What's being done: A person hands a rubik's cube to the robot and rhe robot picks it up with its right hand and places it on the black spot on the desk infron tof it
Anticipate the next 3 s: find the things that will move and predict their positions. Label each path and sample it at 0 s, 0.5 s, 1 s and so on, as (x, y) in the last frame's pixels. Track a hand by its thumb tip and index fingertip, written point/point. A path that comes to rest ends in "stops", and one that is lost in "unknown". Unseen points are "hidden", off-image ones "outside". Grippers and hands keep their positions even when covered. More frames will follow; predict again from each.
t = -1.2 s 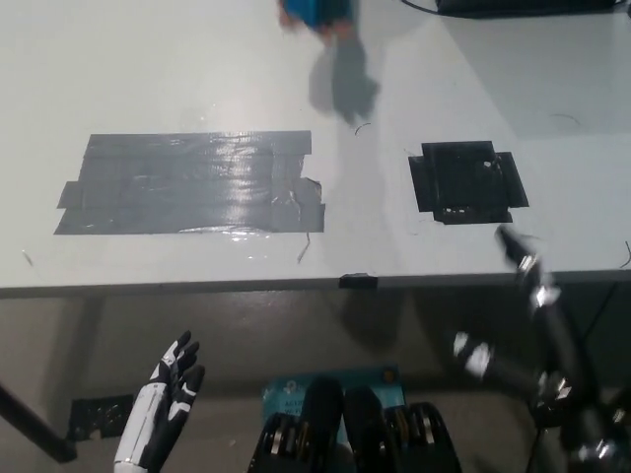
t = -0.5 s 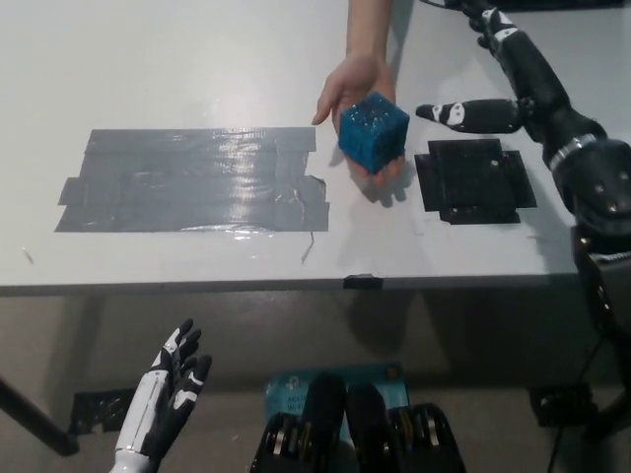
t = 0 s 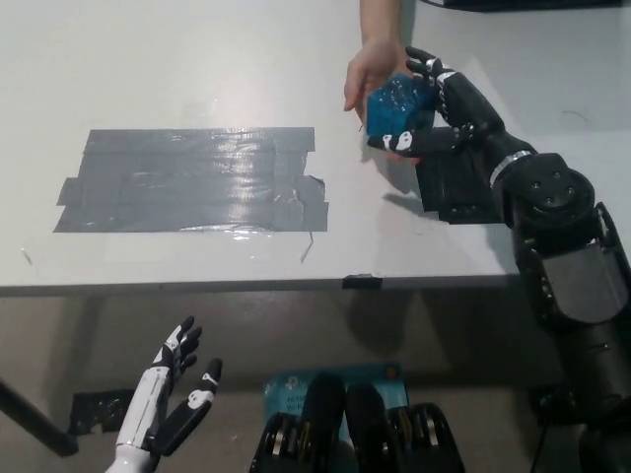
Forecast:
blue rubik's cube: (400, 111) (405, 112) (432, 102) (453, 53) (482, 62) (475, 124) (455, 138)
left robot hand: (217, 361)/(191, 317) (202, 355)/(193, 307) (203, 350)/(194, 302) (200, 346)/(196, 298) (197, 344)/(195, 297) (196, 342)/(194, 294) (196, 335)/(194, 285)
right robot hand: (370, 142)/(407, 50) (383, 145)/(417, 65) (415, 131)/(446, 75) (428, 76)/(474, 26) (457, 85)/(500, 34) (462, 140)/(499, 65) (458, 146)/(487, 46)
human hand: (347, 108)/(390, 159) (368, 121)/(380, 167) (386, 99)/(375, 172) outside outside outside outside

